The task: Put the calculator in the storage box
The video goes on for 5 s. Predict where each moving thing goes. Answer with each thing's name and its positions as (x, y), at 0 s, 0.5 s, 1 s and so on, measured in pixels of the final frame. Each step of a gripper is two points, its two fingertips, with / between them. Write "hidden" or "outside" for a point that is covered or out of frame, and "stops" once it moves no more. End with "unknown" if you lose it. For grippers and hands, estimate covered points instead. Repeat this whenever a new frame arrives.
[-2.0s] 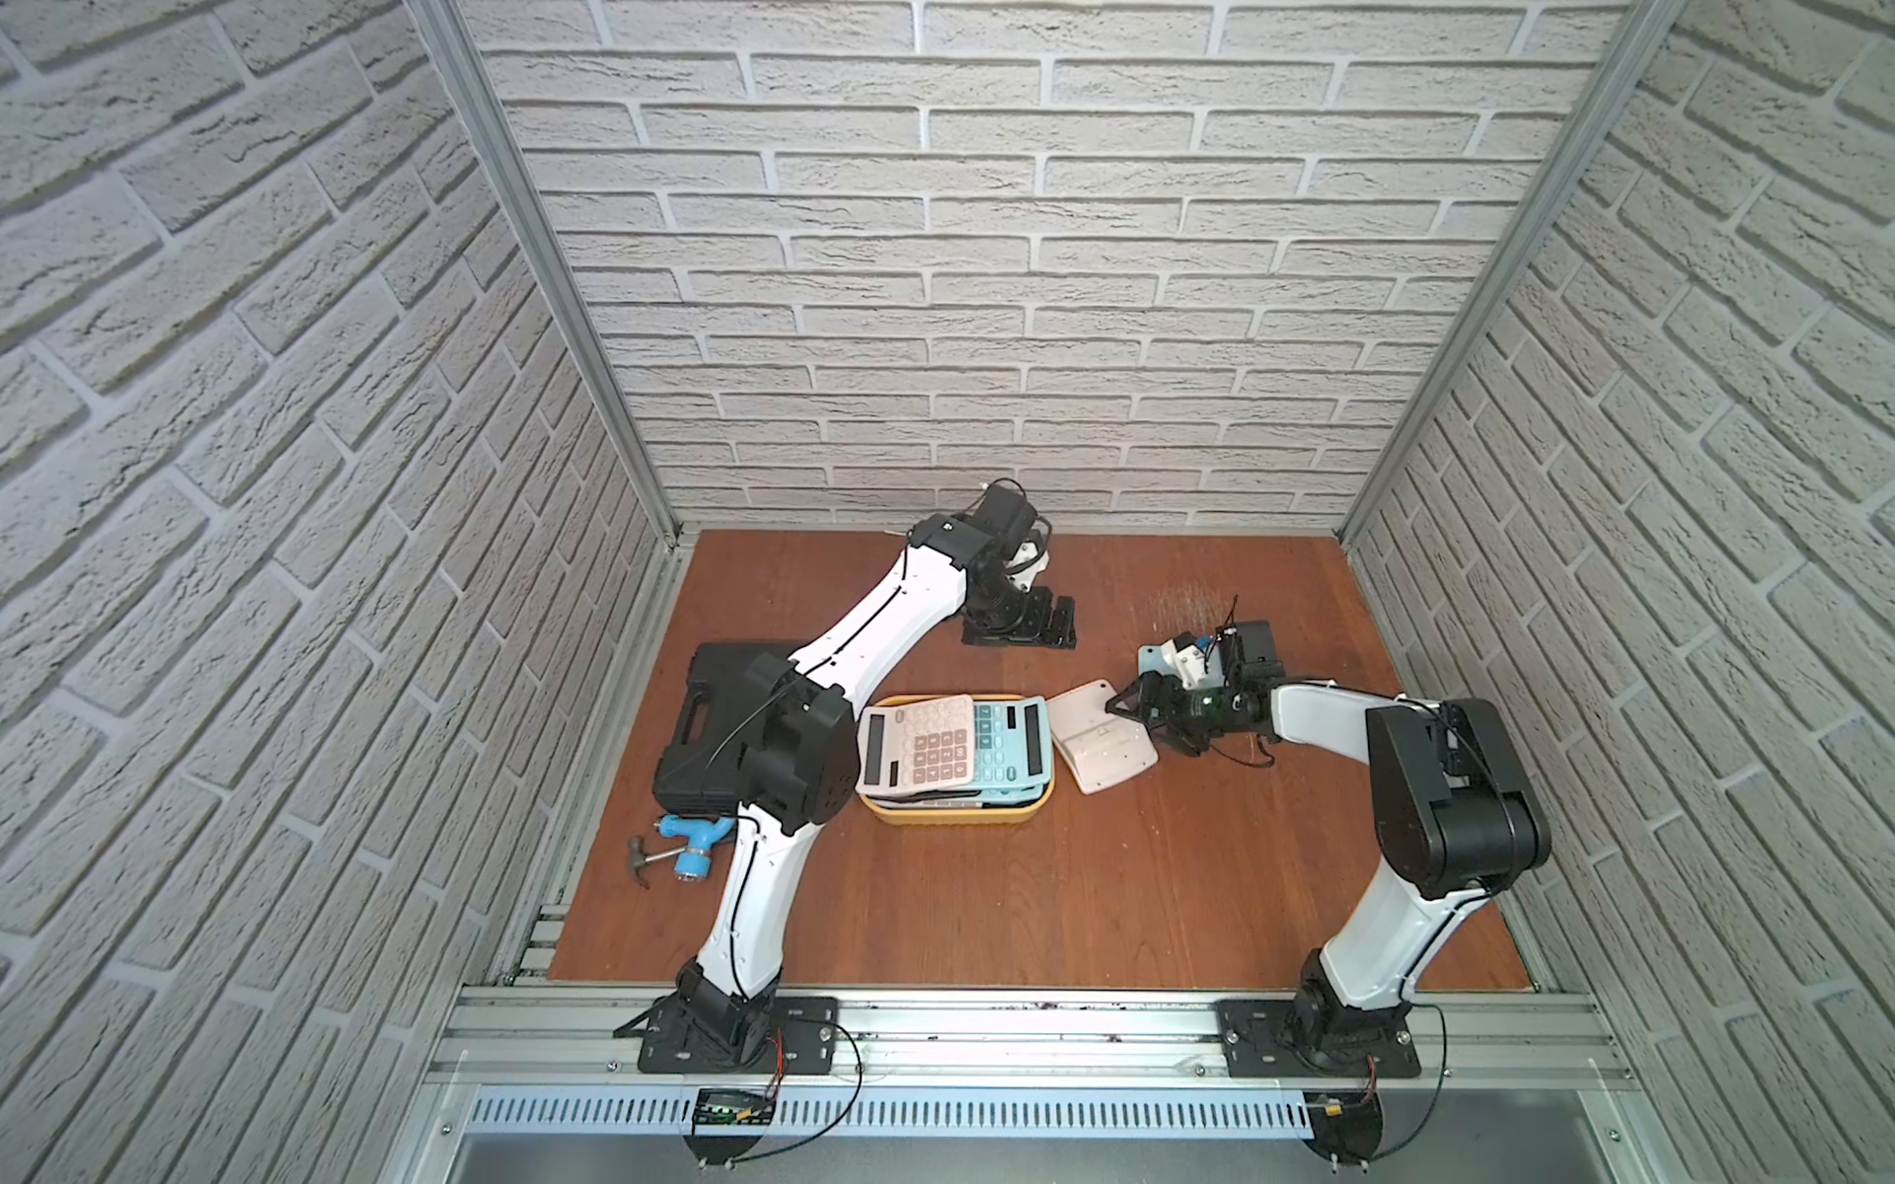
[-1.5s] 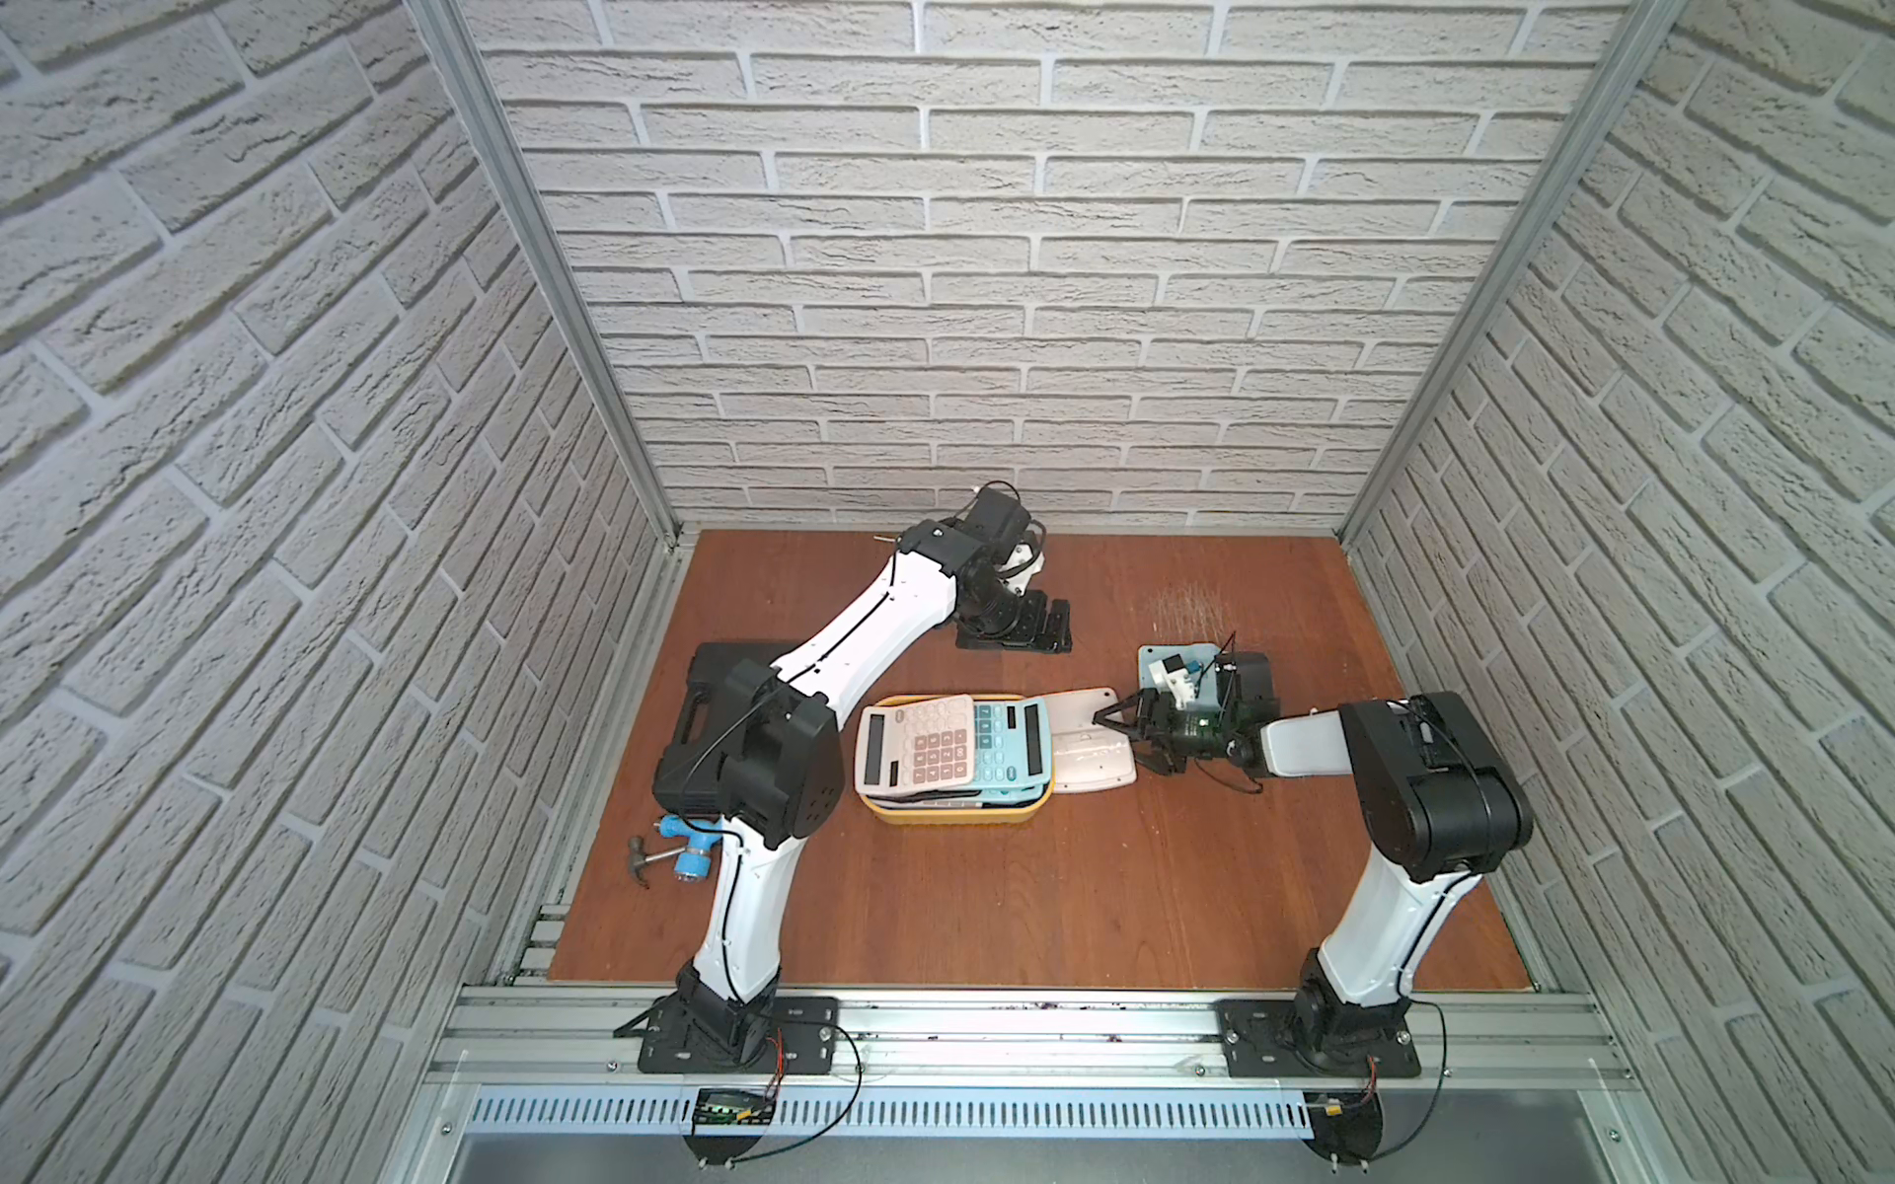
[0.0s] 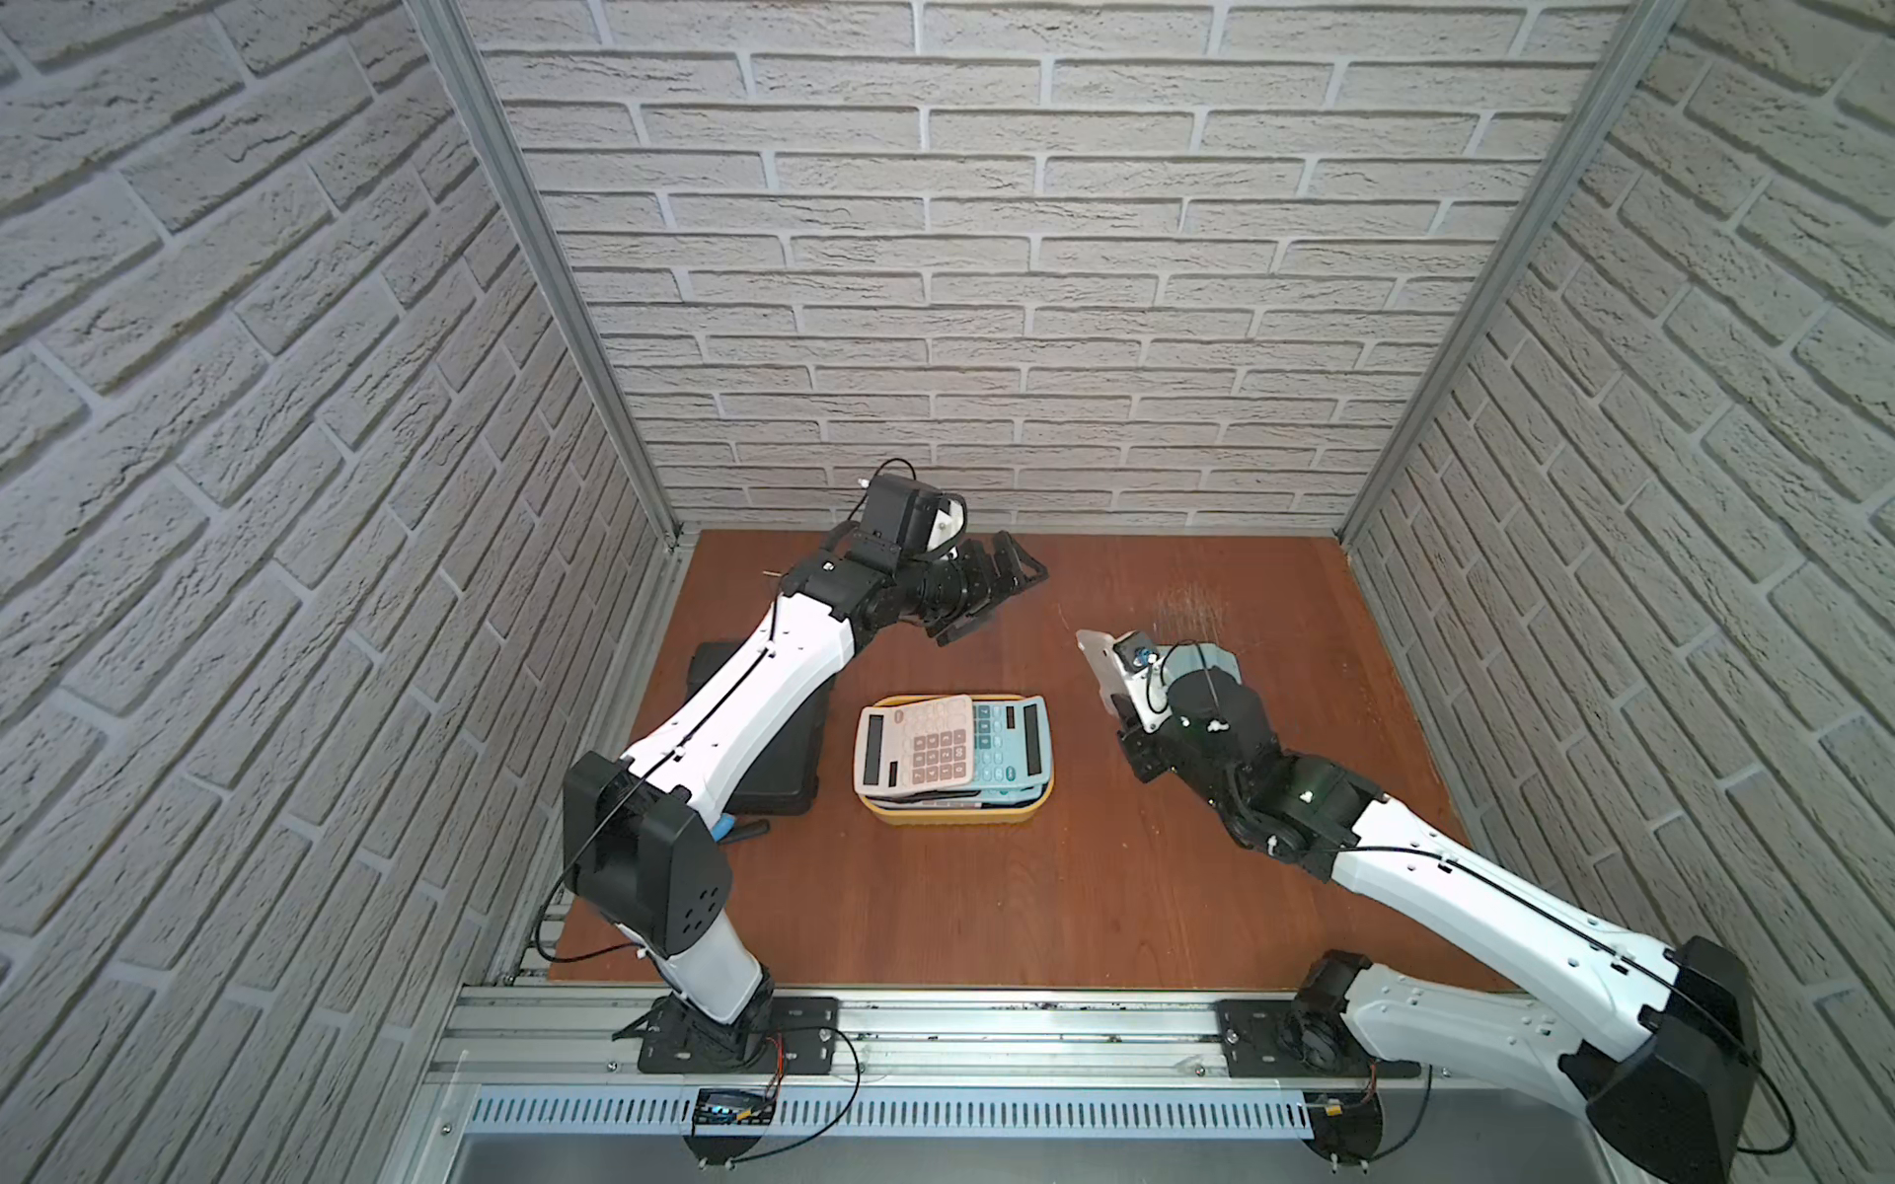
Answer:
pink calculator: (1113, 678) (1081, 675) (1081, 675) (1064, 666) (999, 630) (1022, 630) (1033, 630) (1036, 636) (1014, 696) (998, 734) (992, 734)
robot's left gripper: (994, 615)/(1048, 575) (1022, 645)/(1047, 617) (1048, 660)/(1063, 644) (1045, 645)/(1052, 638) (961, 618)/(967, 611) (980, 614)/(984, 609) (992, 615)/(995, 610) (974, 642)/(998, 614) (870, 670)/(924, 639) (864, 693)/(922, 664) (880, 703)/(937, 675)
robot's right gripper: (1115, 699)/(1135, 686) (1076, 699)/(1093, 684) (1075, 701)/(1092, 686) (1052, 721)/(1113, 669) (1085, 712)/(1153, 686) (1088, 668)/(1110, 685) (1074, 641)/(1074, 653) (1070, 645)/(1069, 649) (1064, 690)/(1066, 694) (1041, 731)/(1046, 735) (1028, 729)/(1033, 733)

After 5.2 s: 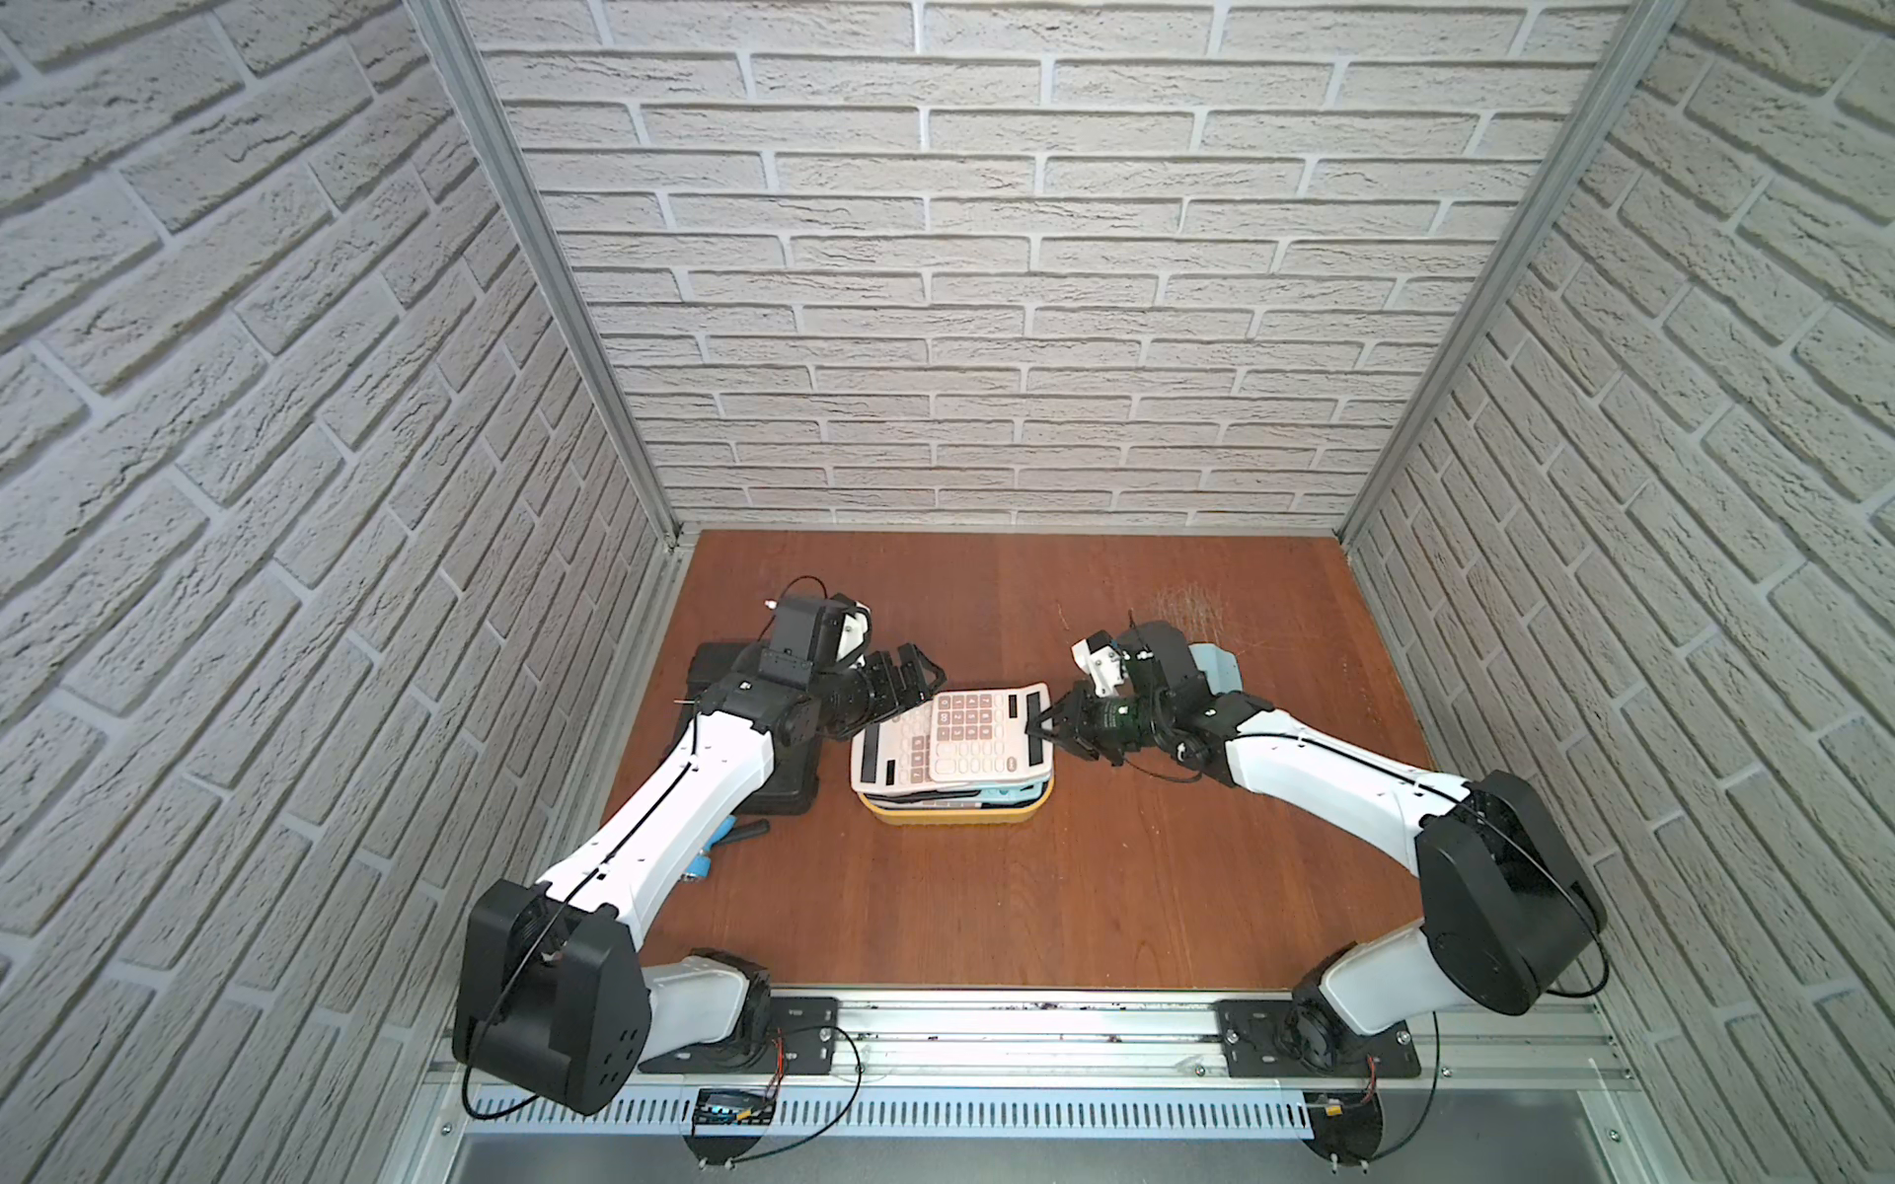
robot's left gripper: (887, 706)/(944, 678) (888, 705)/(945, 677) (894, 702)/(951, 674) (946, 619)/(1006, 601) (1036, 589)/(1088, 576) (1101, 602)/(1147, 586) (1117, 607)/(1162, 592) (1116, 612)/(1161, 596) (1110, 619)/(1158, 609) (1122, 601)/(1165, 583) (1137, 622)/(1180, 603)
robot's right gripper: (1028, 727)/(1033, 731) (1021, 717)/(1037, 727) (1021, 700)/(1071, 724) (1105, 656)/(1156, 679) (1179, 706)/(1225, 750) (1182, 697)/(1214, 745) (1192, 674)/(1204, 704) (1197, 675)/(1199, 687) (1201, 700)/(1204, 716) (1202, 674)/(1212, 714) (1193, 647)/(1200, 686)

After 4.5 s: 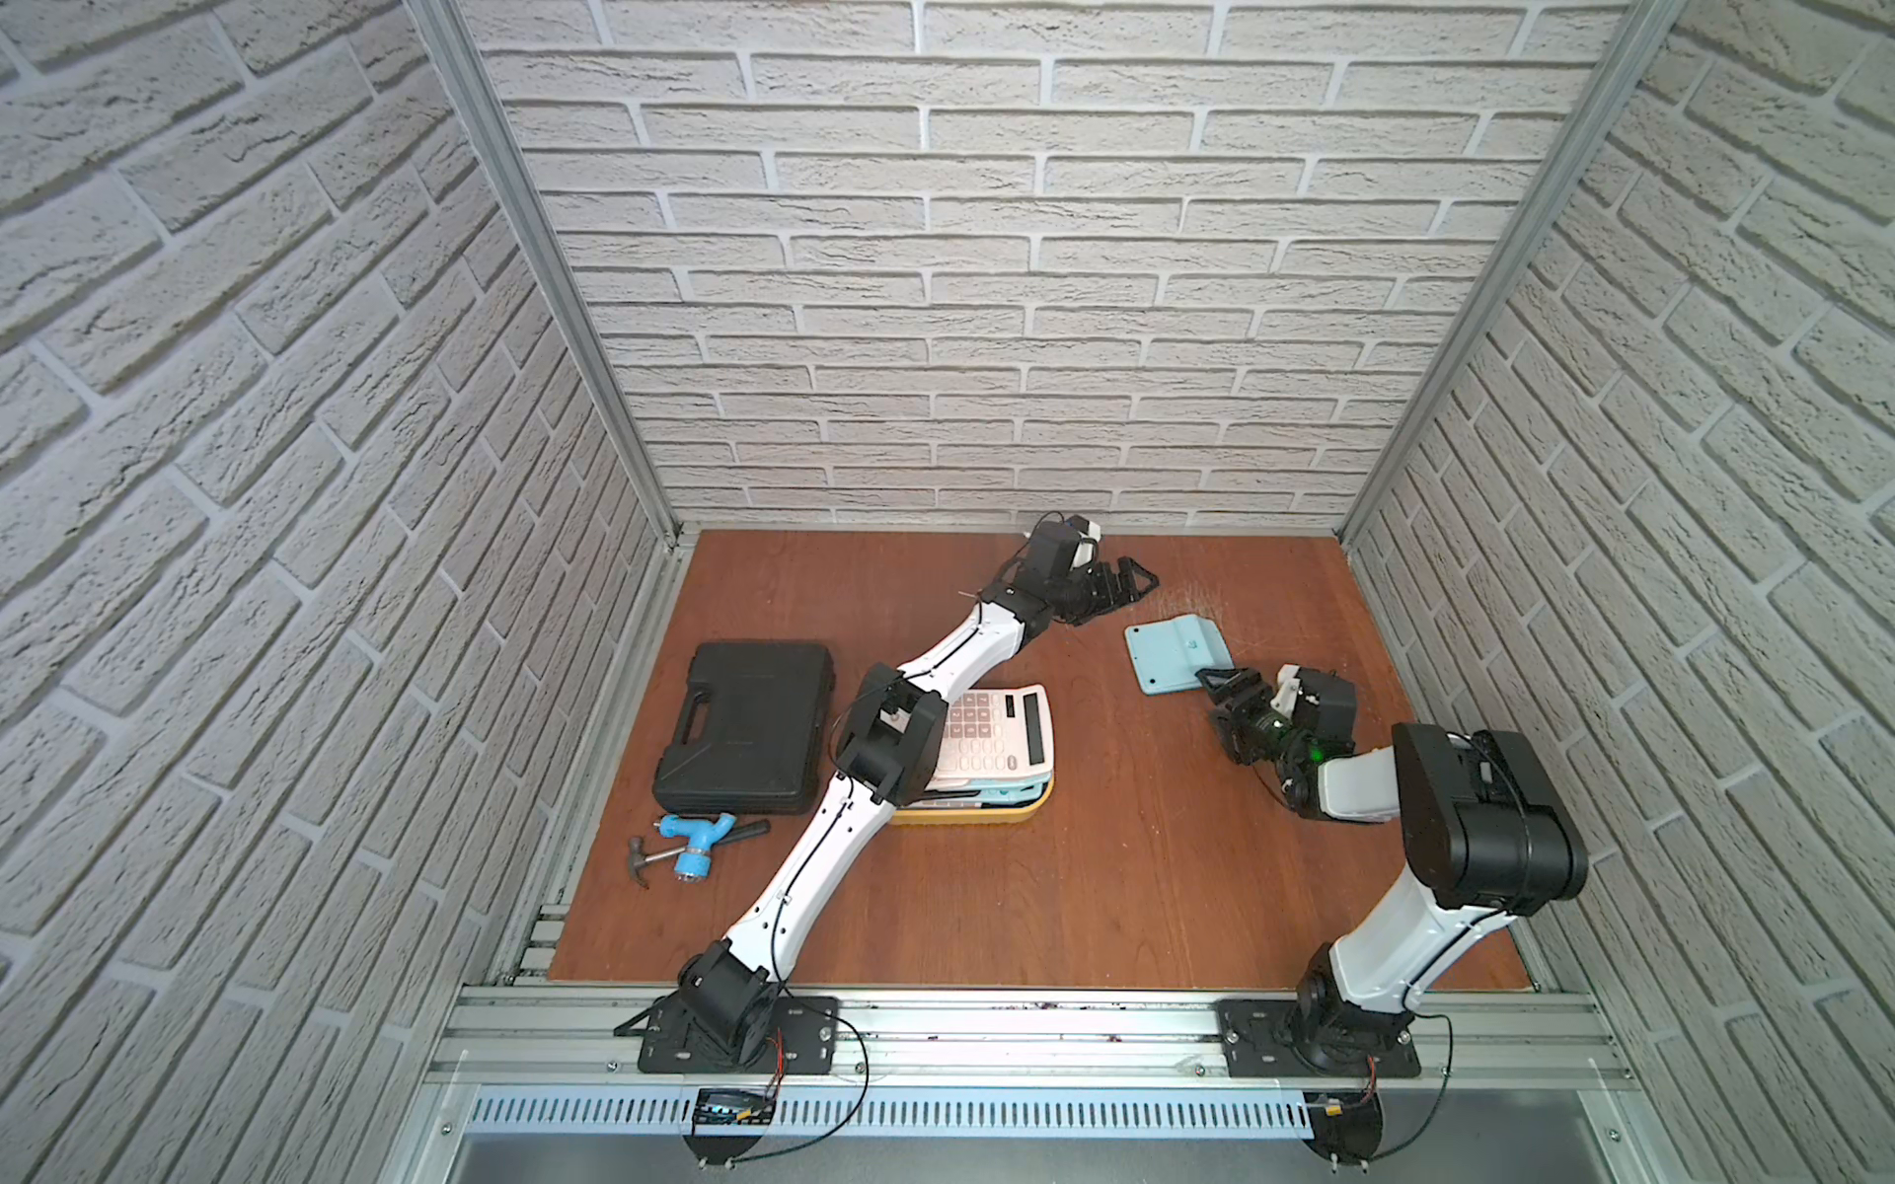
light blue calculator: (1179, 654) (1186, 654) (1195, 654) (1206, 654) (1175, 621) (1109, 623) (1036, 636) (1016, 626) (986, 619) (936, 657) (923, 699)
robot's left gripper: (1122, 601)/(1165, 583) (1137, 622)/(1180, 603) (1150, 637)/(1193, 621) (1148, 598)/(1199, 578) (1057, 569)/(1118, 547) (1005, 600)/(1069, 570) (987, 627)/(1022, 608) (995, 631)/(1002, 627) (944, 628)/(952, 622) (889, 660)/(897, 656) (889, 720)/(895, 715)
robot's right gripper: (1202, 674)/(1212, 714) (1193, 647)/(1200, 686) (1193, 663)/(1195, 678) (1201, 666)/(1204, 675) (1166, 638)/(1178, 638) (1098, 666)/(1109, 657) (1041, 656)/(1047, 648) (1042, 648)/(1048, 641) (1040, 668)/(1094, 619) (1101, 683)/(1174, 648) (1139, 691)/(1207, 685)

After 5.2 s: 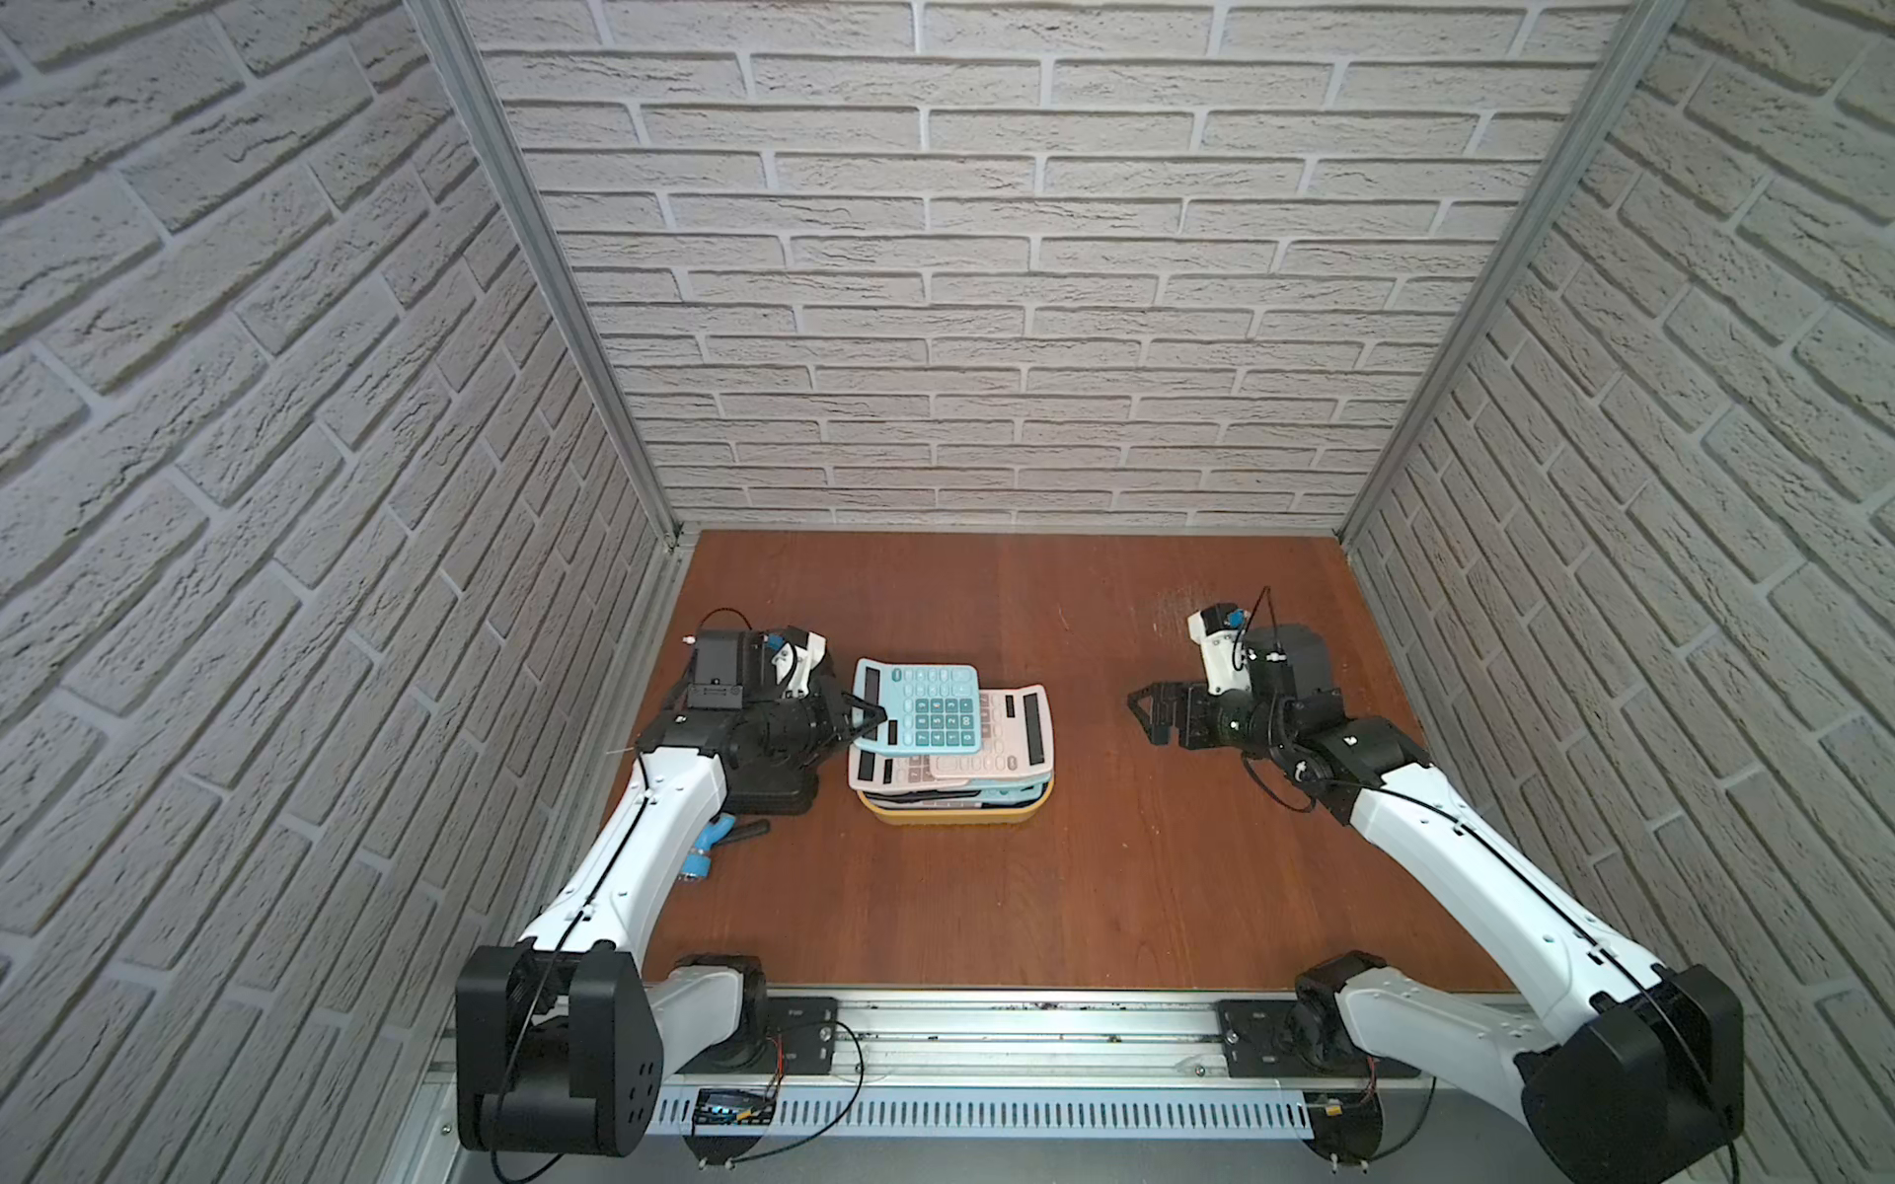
robot's left gripper: (877, 721)/(884, 715) (876, 727)/(882, 722) (870, 742)/(885, 729) (860, 745)/(883, 727) (842, 747)/(881, 719) (806, 726)/(868, 696) (752, 718)/(831, 703) (712, 733)/(797, 720) (709, 705)/(789, 684) (696, 719)/(773, 703) (706, 731)/(780, 721)
robot's right gripper: (1132, 699)/(1196, 696) (1128, 697)/(1187, 696) (1127, 701)/(1183, 701) (1126, 701)/(1182, 702) (1127, 698)/(1181, 700) (1137, 700)/(1190, 698) (1184, 697)/(1241, 684) (1235, 692)/(1304, 674) (1194, 660)/(1269, 654) (1239, 678)/(1311, 689) (1243, 692)/(1316, 705)

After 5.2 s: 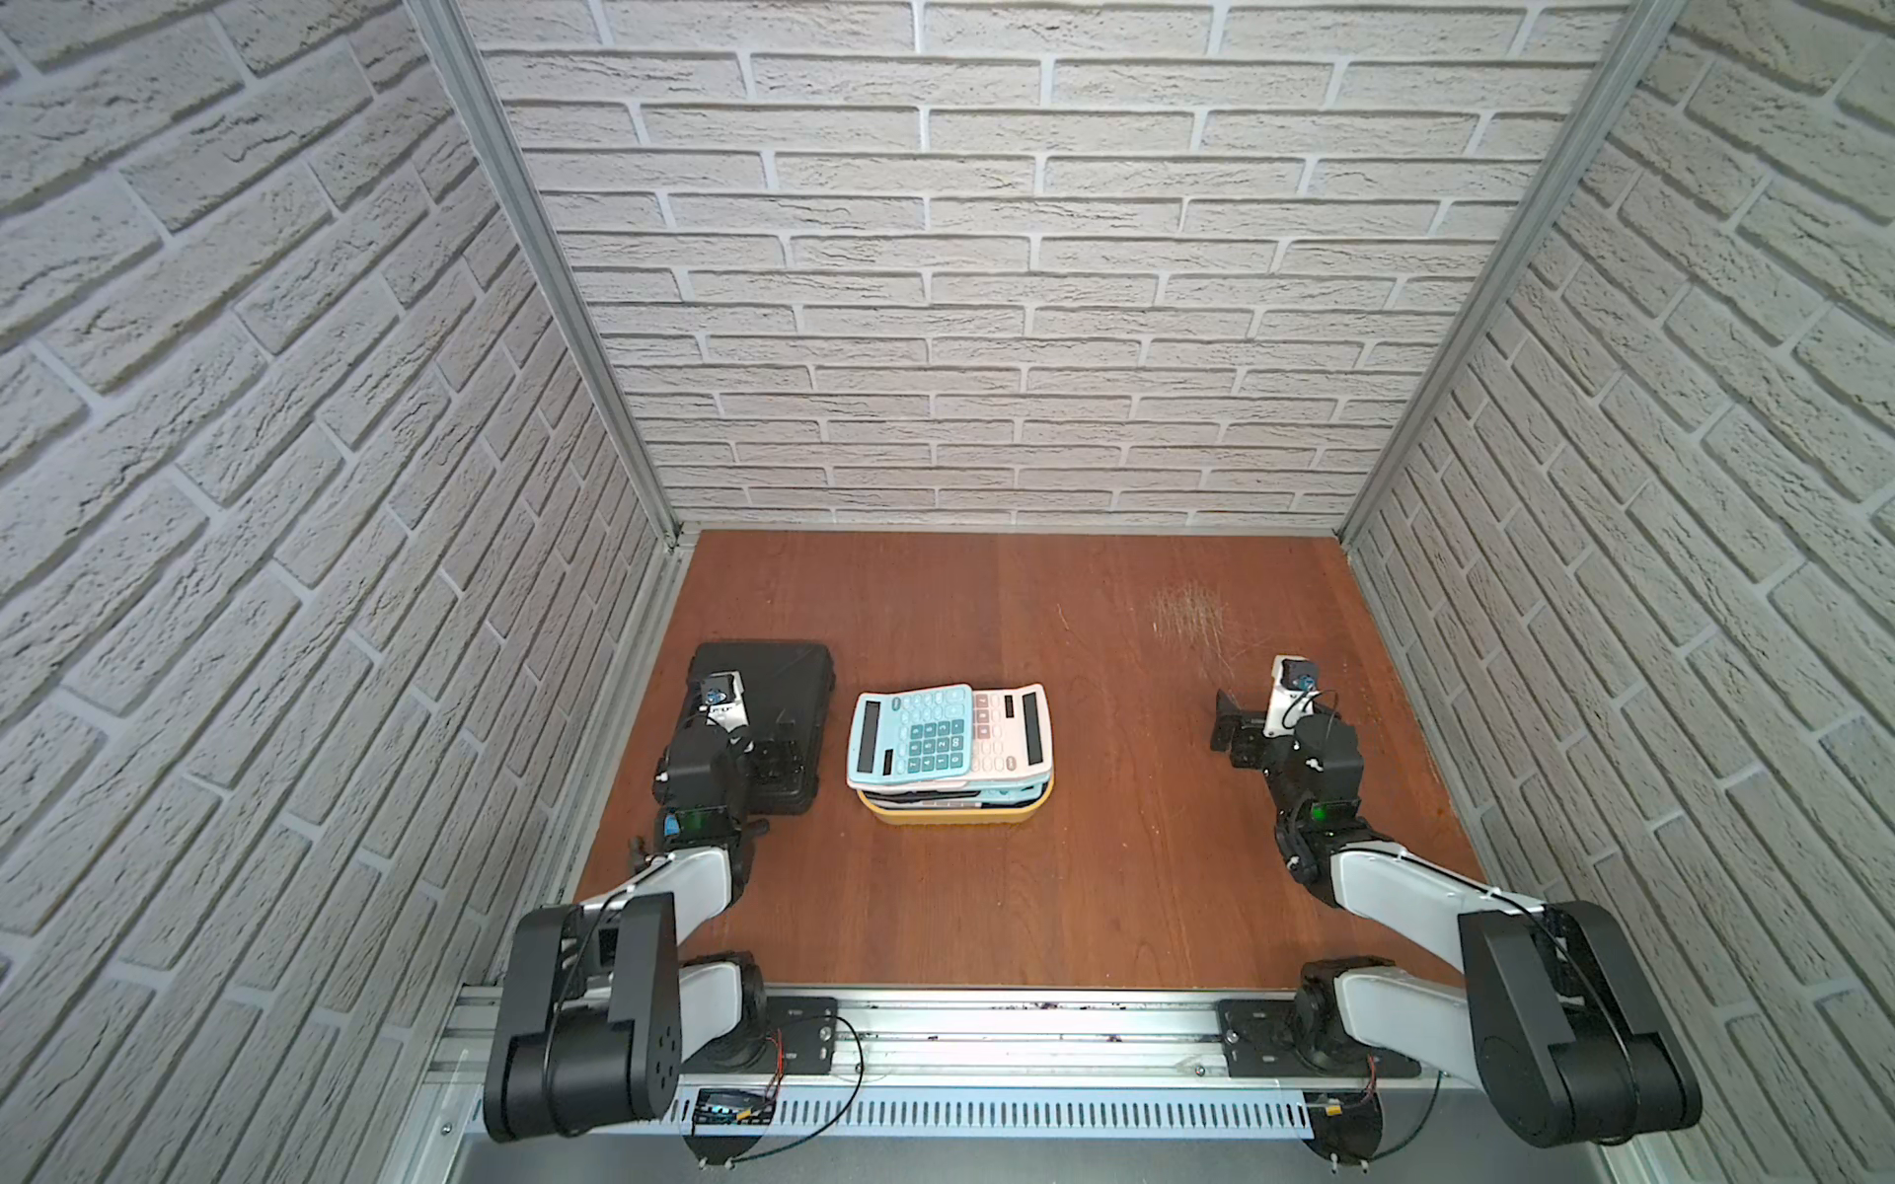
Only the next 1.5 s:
robot's left gripper: (714, 722)/(787, 714) (746, 694)/(815, 699) (759, 675)/(827, 685) (758, 678)/(826, 688)

